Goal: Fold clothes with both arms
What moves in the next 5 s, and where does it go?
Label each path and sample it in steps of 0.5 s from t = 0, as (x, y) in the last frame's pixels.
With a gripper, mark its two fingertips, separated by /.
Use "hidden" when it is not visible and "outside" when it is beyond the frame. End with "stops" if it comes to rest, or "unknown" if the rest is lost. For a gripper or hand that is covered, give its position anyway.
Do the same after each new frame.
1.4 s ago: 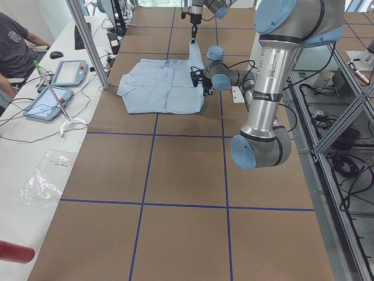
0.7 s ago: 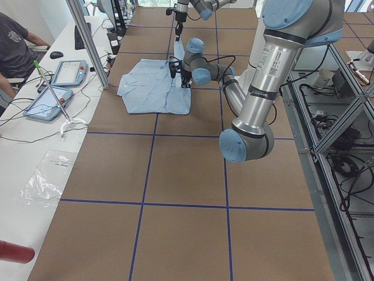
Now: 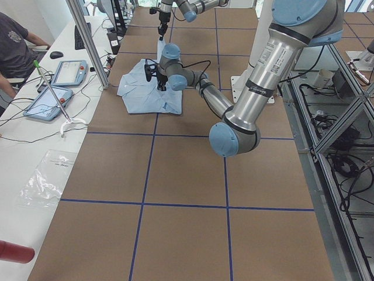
robot's left gripper: (159, 89)/(159, 89) (147, 87)/(147, 87) (141, 94)/(141, 94) (137, 96)/(137, 96) (135, 98)/(135, 98) (134, 101)/(134, 101) (134, 101)/(133, 98) (135, 105)/(132, 92) stops
robot's right gripper: (162, 41)/(162, 41) (153, 42)/(153, 42) (147, 46)/(147, 46) (144, 49)/(144, 49) (144, 50)/(144, 50) (144, 50)/(144, 50) (144, 51)/(144, 51) (145, 54)/(148, 51) (157, 58)/(160, 54) (169, 59)/(171, 54) (171, 62)/(173, 57)

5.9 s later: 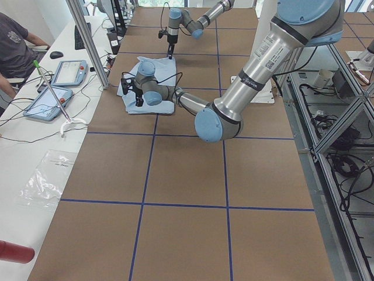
light blue shirt: (150, 85) (154, 83) (166, 79) (184, 74) (201, 69) stops
robot's left gripper: (137, 105)/(135, 92) (137, 104)/(135, 91) (140, 104)/(137, 90) (143, 106)/(140, 92) (147, 104)/(144, 90) (162, 97)/(159, 83) (187, 93)/(183, 81) (193, 96)/(189, 86) (194, 97)/(191, 88) (194, 93)/(192, 90) (187, 91)/(187, 91)
robot's right gripper: (171, 60)/(171, 59) (175, 56)/(175, 56) (198, 47)/(198, 47) (230, 48)/(230, 48) (245, 51)/(244, 50) (227, 50)/(224, 48) (208, 42)/(206, 41) (205, 40)/(203, 39) stops

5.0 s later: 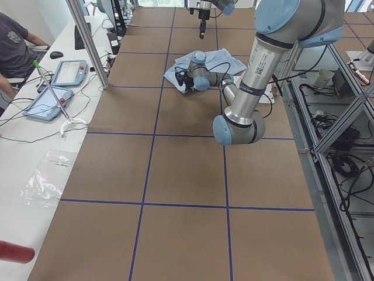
light blue shirt: (202, 68) (191, 76) (179, 83) (175, 85) stops
robot's left gripper: (186, 91)/(186, 91) (163, 96)/(163, 96) (140, 95)/(140, 94) (133, 94)/(132, 92) (129, 102)/(128, 91) (138, 105)/(138, 91) (141, 103)/(140, 90) (143, 103)/(142, 89) (145, 103)/(144, 90) (151, 101)/(150, 87) (184, 98)/(181, 85)
robot's right gripper: (202, 39)/(201, 38) (199, 40)/(198, 38) (198, 40)/(197, 39) (197, 43)/(196, 41) (194, 53)/(194, 49) (193, 68)/(192, 62) (194, 79)/(191, 71) (195, 80)/(192, 72) (191, 69)/(187, 61) (191, 61)/(187, 54) (195, 58)/(191, 52)

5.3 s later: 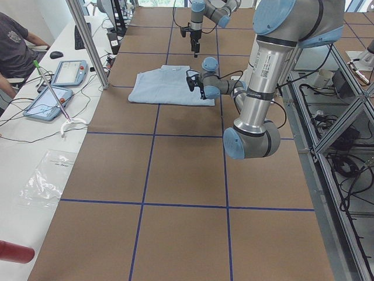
robot's left gripper: (201, 98)/(197, 86) (211, 103)/(206, 93) (212, 106)/(207, 96) (213, 107)/(208, 98) (215, 107)/(211, 99) (215, 105)/(212, 99) (215, 105)/(212, 98) (215, 105)/(211, 99) (214, 104)/(212, 100) (213, 97)/(213, 97) (213, 95)/(213, 95)

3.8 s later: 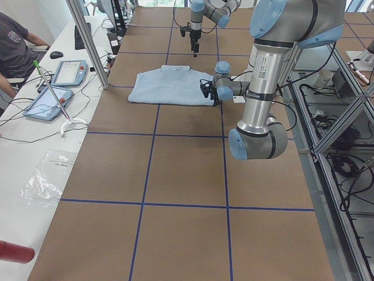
robot's left gripper: (215, 105)/(212, 99) (213, 100)/(213, 100) (213, 96)/(213, 96) stops
robot's right gripper: (195, 57)/(193, 51) (195, 57)/(193, 51) (196, 58)/(194, 52) (201, 64)/(201, 58) (205, 71)/(210, 66) (207, 77)/(214, 71) (211, 80)/(218, 74) stops

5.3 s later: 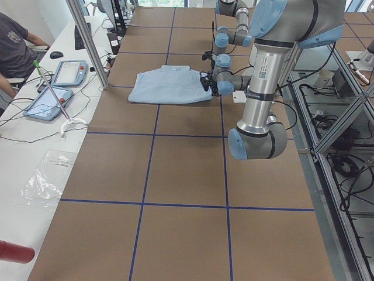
light blue shirt: (173, 85) (173, 85) (173, 85) (173, 85) (173, 85) (173, 85) (175, 85) (181, 85) (186, 86) (185, 88) (182, 89)
robot's left gripper: (213, 95)/(213, 95) (213, 96)/(213, 95) (213, 96)/(212, 96) (212, 96)/(212, 96) (212, 96)/(212, 96) (213, 92)/(213, 92) (217, 83)/(217, 83) (227, 75)/(227, 75) (229, 74)/(229, 74) (208, 78)/(208, 78) (190, 80)/(189, 80)
robot's right gripper: (210, 82)/(216, 77) (211, 82)/(216, 78) (211, 82)/(215, 78) (211, 81)/(214, 79) (212, 80)/(212, 80) (211, 75)/(212, 75) (213, 70)/(213, 70) (221, 63)/(221, 63) (219, 60)/(219, 60) (204, 60)/(205, 60) (189, 60)/(189, 60)

